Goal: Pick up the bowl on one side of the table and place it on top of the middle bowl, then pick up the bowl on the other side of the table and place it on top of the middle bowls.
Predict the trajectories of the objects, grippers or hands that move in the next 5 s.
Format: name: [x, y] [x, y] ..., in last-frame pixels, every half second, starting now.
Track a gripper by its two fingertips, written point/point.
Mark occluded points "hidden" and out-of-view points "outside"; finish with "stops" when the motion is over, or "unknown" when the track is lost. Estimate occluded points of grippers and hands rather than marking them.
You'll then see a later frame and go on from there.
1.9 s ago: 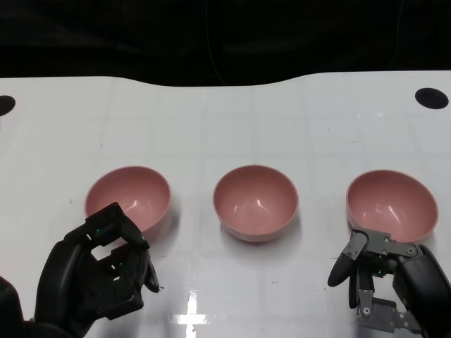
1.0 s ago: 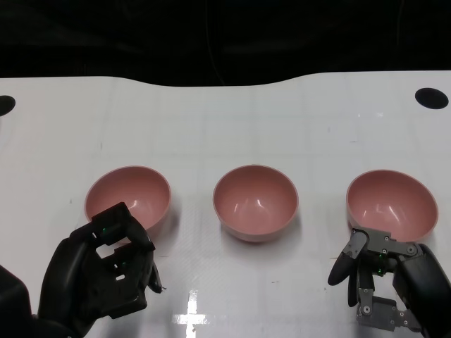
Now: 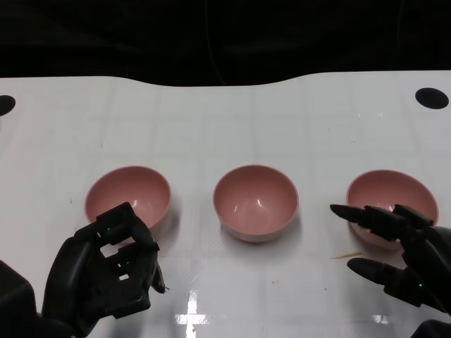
pink bowl: [392, 208] [392, 208] [389, 205] [375, 189] [360, 172] [319, 158] [275, 161] [260, 185] [254, 196] [255, 191] [254, 191]
left gripper: [163, 293]/[156, 273] [164, 293]/[157, 273] [164, 292]/[157, 273] [165, 292]/[158, 273] [166, 292]/[159, 273] [167, 292]/[160, 273] [169, 292]/[162, 273] [170, 292]/[163, 273] [171, 291]/[164, 272] [172, 291]/[165, 272] [173, 288]/[166, 267]
right gripper: [347, 263]/[330, 206] [358, 259]/[345, 199] [364, 251]/[355, 193] [350, 234]/[344, 187] [337, 216]/[333, 181] [303, 206]/[299, 176] [267, 210]/[260, 182] [257, 231]/[246, 203] [254, 241]/[236, 210] [256, 234]/[231, 183] [281, 247]/[259, 188]

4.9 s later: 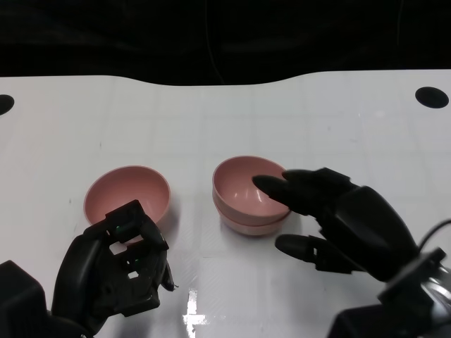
pink bowl: [128, 204] [128, 204] [128, 204] [128, 204] [128, 204] [128, 204] [128, 204] [128, 204] [127, 204] [124, 203] [127, 189]
left gripper: [173, 290]/[166, 271] [174, 280]/[168, 251] [176, 267]/[170, 225] [175, 249]/[174, 185] [168, 245]/[165, 164] [160, 243]/[158, 149] [151, 248]/[156, 158] [140, 253]/[156, 169] [137, 255]/[153, 182] [136, 247]/[150, 206] [142, 231]/[143, 208]
right gripper: [275, 242]/[252, 180] [308, 268]/[284, 223] [338, 293]/[312, 260] [351, 308]/[324, 271] [350, 309]/[324, 271] [348, 310]/[324, 272] stops

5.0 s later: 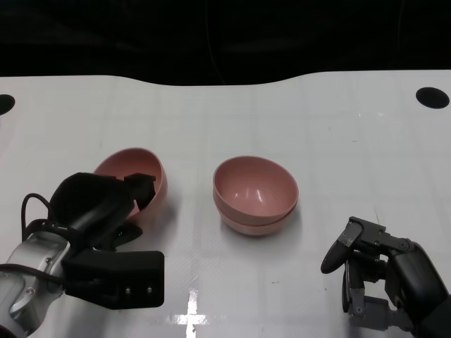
pink bowl: [127, 189] [148, 146] [202, 118] [256, 201] [263, 199] [261, 191] [258, 185] [255, 186] stops
left gripper: [142, 231]/[143, 208] [157, 196]/[156, 173] [195, 170]/[198, 149] [209, 190]/[219, 187] [216, 205]/[225, 204] [218, 195]/[230, 188] [218, 189]/[232, 179] [215, 195]/[226, 185] [216, 194]/[239, 155] [217, 196]/[244, 126] [210, 215]/[217, 137]

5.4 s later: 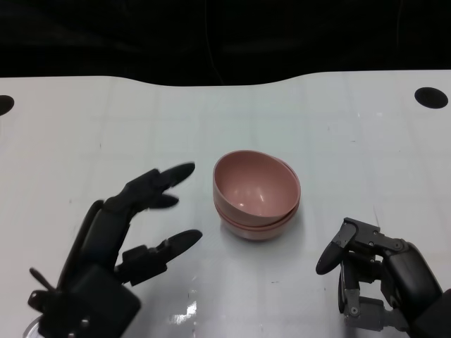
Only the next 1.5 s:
left gripper: [202, 233]/[195, 165] [186, 258]/[185, 197] [171, 283]/[176, 229] [161, 298]/[170, 249]
right gripper: [341, 313]/[317, 273] [343, 314]/[319, 277] [345, 316]/[321, 280] [346, 317]/[323, 282]

